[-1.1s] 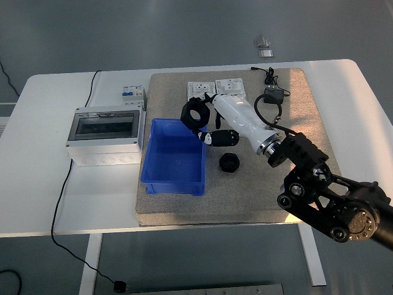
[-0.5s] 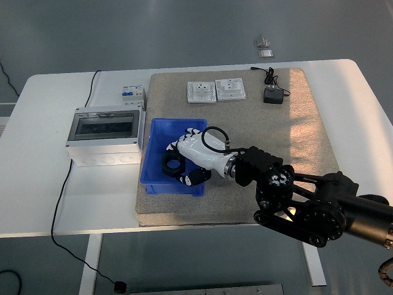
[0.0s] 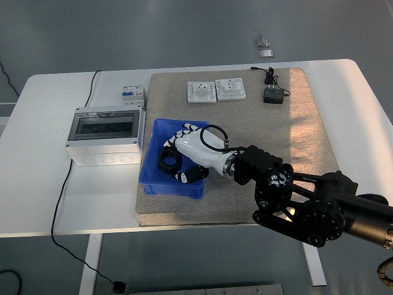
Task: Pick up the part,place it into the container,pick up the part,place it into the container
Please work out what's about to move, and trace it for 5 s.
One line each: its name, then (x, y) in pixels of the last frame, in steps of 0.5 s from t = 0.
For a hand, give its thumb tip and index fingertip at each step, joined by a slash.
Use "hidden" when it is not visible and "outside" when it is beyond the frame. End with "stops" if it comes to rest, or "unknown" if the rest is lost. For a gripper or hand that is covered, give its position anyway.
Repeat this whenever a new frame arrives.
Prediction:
large black hex nut: (170, 160) (173, 155) (170, 178) stops
small black hex nut: hidden hidden (229, 162) (229, 162) (229, 162) (229, 162) (231, 139) (193, 132) (169, 150) (169, 160) (168, 163)
white and black five-fingered robot hand: (172, 175)/(165, 148) (174, 168)/(167, 141) (170, 162)/(161, 111) (217, 150)/(226, 108) (222, 175)/(225, 138) (226, 174)/(225, 140) (232, 150)/(232, 128) (197, 144)/(192, 119) (177, 162)/(166, 138) (175, 172)/(165, 147) (172, 174)/(160, 144)

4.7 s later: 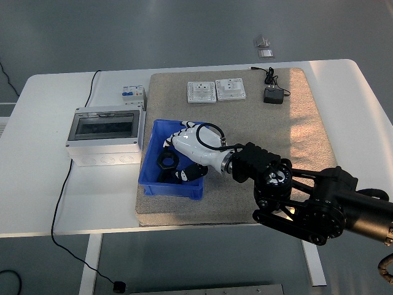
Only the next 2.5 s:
small black hex nut: (168, 161) (169, 164) (168, 159) (166, 149) stops
white and black five-fingered robot hand: (172, 173)/(164, 147) (173, 174)/(157, 141) (176, 165)/(159, 123) (210, 139)/(209, 96) (289, 111)/(300, 90) (327, 105)/(341, 90)

